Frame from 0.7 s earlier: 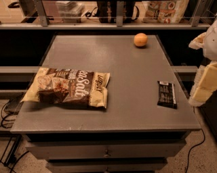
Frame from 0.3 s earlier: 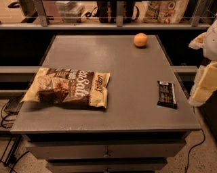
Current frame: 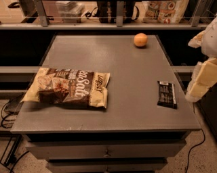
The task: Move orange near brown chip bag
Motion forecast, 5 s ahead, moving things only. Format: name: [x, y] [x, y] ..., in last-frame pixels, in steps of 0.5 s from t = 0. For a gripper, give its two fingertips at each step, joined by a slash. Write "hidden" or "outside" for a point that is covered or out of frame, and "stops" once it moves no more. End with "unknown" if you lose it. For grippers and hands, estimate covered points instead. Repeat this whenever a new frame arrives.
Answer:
robot gripper: [191, 99]/[189, 91] [180, 87]/[181, 79] [170, 71]/[173, 64] [164, 59]/[167, 53] [156, 56]/[160, 50] [146, 51]/[150, 45] [137, 46]/[141, 41] [135, 45]/[139, 40] [133, 45]/[137, 39] [131, 44]/[136, 38] [132, 43]/[136, 37]

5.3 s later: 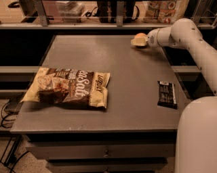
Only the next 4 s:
orange: [141, 40] [134, 36] [127, 33] [124, 35] [118, 40] [110, 50] [106, 63] [109, 69] [111, 70]
robot gripper: [133, 42]/[136, 36] [127, 40]/[130, 34] [121, 38]/[124, 32] [118, 40]/[121, 34] [113, 46]/[114, 38] [107, 57]/[106, 48] [105, 71]/[102, 60] [107, 78]/[104, 66] [109, 80]/[106, 68]

